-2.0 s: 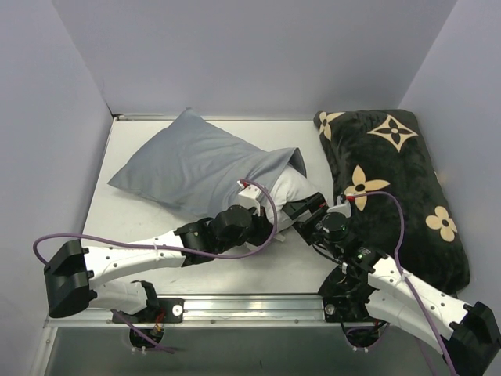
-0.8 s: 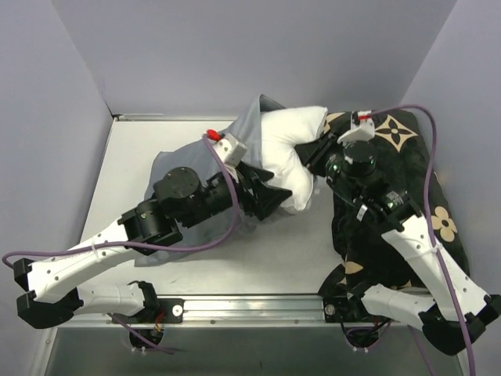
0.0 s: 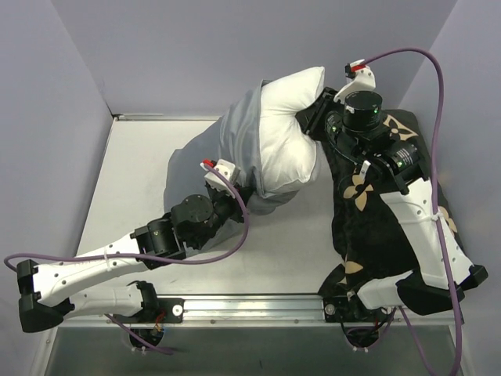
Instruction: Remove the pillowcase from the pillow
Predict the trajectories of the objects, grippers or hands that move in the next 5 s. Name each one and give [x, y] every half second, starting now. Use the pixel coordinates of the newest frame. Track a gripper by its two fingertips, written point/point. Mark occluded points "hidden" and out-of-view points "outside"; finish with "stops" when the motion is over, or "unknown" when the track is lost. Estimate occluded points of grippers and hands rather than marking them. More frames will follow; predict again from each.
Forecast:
white pillow: [247, 154] [250, 154] [249, 154] [240, 159] [237, 157] [239, 154] [248, 150] [251, 149] [250, 150] [254, 149] [264, 146]
grey pillowcase: [220, 168] [213, 170] [213, 178] [210, 197] [205, 198] [207, 198] [216, 190] [219, 185] [218, 187] [221, 187] [235, 183]
robot's left gripper: [252, 188]/[252, 188] [222, 210]/[223, 210] [191, 151]/[216, 147] [215, 100]/[237, 100] [211, 118]/[211, 118] [194, 138]/[206, 134] [167, 139]/[194, 134] [218, 201]/[243, 213] [220, 212]/[249, 219] [225, 217]/[225, 217] [209, 232]/[209, 232]
robot's right gripper: [298, 115]/[304, 116] [303, 118]/[308, 119] [293, 113]/[297, 114] [280, 116]/[284, 116] [279, 117]/[283, 116] [288, 113]/[292, 113] [307, 99]/[312, 100] [307, 100]/[312, 101] [304, 101]/[309, 102] [308, 102]/[313, 102] [318, 98]/[323, 99]

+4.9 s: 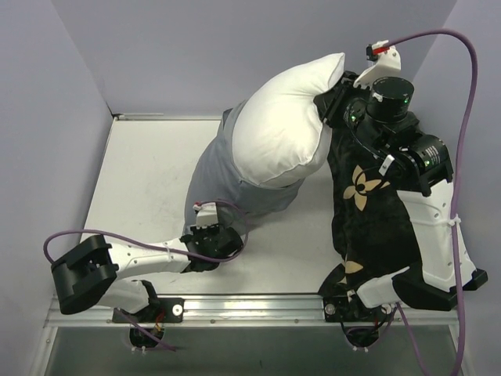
white pillow: [263, 146] [271, 145] [269, 144] [263, 143] [260, 139] [255, 135] [212, 117] [209, 116] [207, 115] [200, 114] [212, 163]
grey pillowcase: [233, 183] [244, 185] [242, 186] [238, 186] [241, 190] [239, 194] [222, 173] [220, 172] [216, 174] [220, 167] [252, 185]
robot's left gripper: [208, 233]/[208, 233] [218, 198]/[235, 200] [283, 172]/[312, 202] [283, 136]/[318, 163] [276, 101]/[310, 128] [262, 96]/[264, 96] [184, 75]/[187, 75] [182, 81]/[184, 81] [178, 80]/[181, 79] [155, 76]/[157, 75] [127, 128]/[129, 127]
robot's right gripper: [317, 98]/[322, 99] [323, 95]/[328, 96] [320, 96]/[325, 97] [307, 96]/[312, 96] [291, 94]/[297, 94] [276, 90]/[291, 90] [275, 119]/[304, 118] [244, 143]/[264, 148] [246, 160]/[252, 163] [267, 148]/[269, 150] [296, 139]/[297, 141]

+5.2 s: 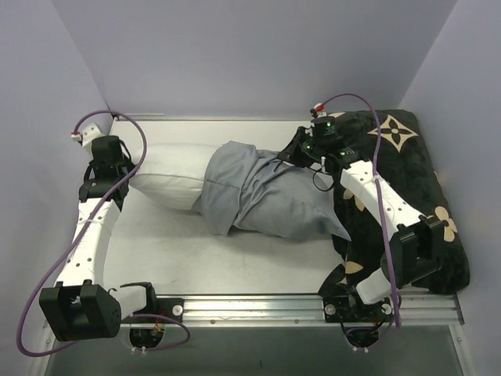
white pillow: [217, 185] [215, 186] [213, 184] [215, 178] [210, 173] [208, 165] [214, 152] [217, 148] [221, 149] [218, 150] [214, 149]
grey pillowcase: [265, 193] [257, 194] [254, 191] [264, 185] [270, 179] [265, 173] [262, 164] [258, 163] [254, 165] stops
robot's left gripper: [124, 165]/[126, 164] [118, 166]/[120, 165] [119, 162]/[121, 161] [125, 151]/[126, 150] [115, 149]/[117, 147] [108, 136]/[121, 126] [132, 121]/[159, 107] [168, 156]/[189, 144] [186, 138]/[186, 138] [180, 143]/[180, 143] [175, 146]/[175, 146]
robot's right gripper: [280, 156]/[282, 157] [292, 168]/[314, 172] [296, 219]/[310, 217] [327, 201]/[330, 201] [359, 153]/[361, 155] [318, 168]/[321, 169] [312, 162]/[314, 163] [302, 161]/[304, 162] [299, 164]/[304, 165] [269, 172]/[294, 170] [272, 197]/[277, 196]

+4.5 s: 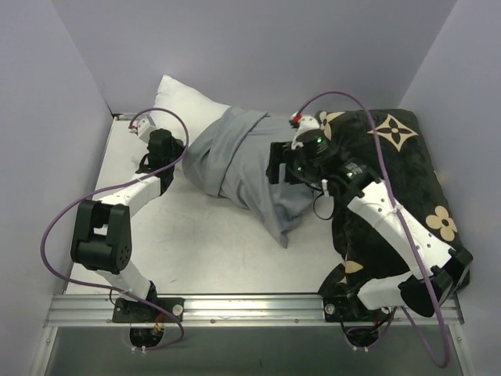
white pillow: [218, 150] [214, 149] [206, 154] [202, 162] [198, 167] [195, 166] [202, 164] [209, 170] [183, 177] [188, 177] [187, 177]
grey pillowcase: [250, 166] [250, 165] [262, 162] [263, 173] [261, 181] [260, 185] [264, 181] [280, 184] [304, 197] [324, 182] [330, 181]
robot's left gripper: [180, 143]/[180, 143] [175, 146]/[175, 146] [147, 141]/[147, 141] [147, 143]/[147, 143] [145, 146]/[145, 146] [146, 146]/[146, 146] [147, 146]/[147, 146] [151, 145]/[151, 145] [127, 141]/[127, 141] [134, 139]/[135, 138] [131, 138]/[139, 131]
robot's right gripper: [269, 172]/[294, 170] [272, 197]/[276, 196] [331, 171]/[333, 171] [367, 162]/[369, 164] [286, 188]/[301, 186] [249, 199]/[267, 198] [285, 193]/[286, 193] [338, 189]/[340, 190] [353, 165]/[354, 166] [349, 118]/[351, 119] [338, 120]/[340, 121]

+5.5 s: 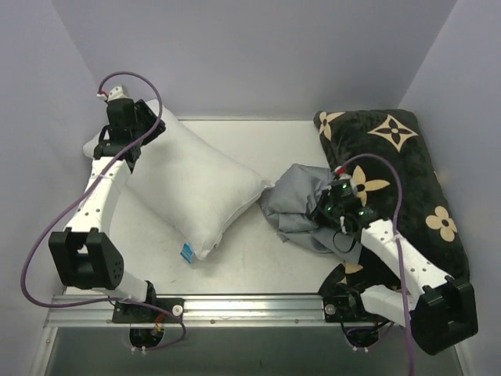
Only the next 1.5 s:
grey pillowcase: [306, 208] [303, 215] [305, 219] [305, 219]
robot's left gripper: [151, 131]/[163, 123] [181, 151]/[195, 146] [208, 173]/[225, 175] [200, 185]/[217, 190]
robot's right gripper: [310, 217]/[312, 218] [289, 229]/[304, 231] [300, 191]/[330, 195] [304, 185]/[337, 189]

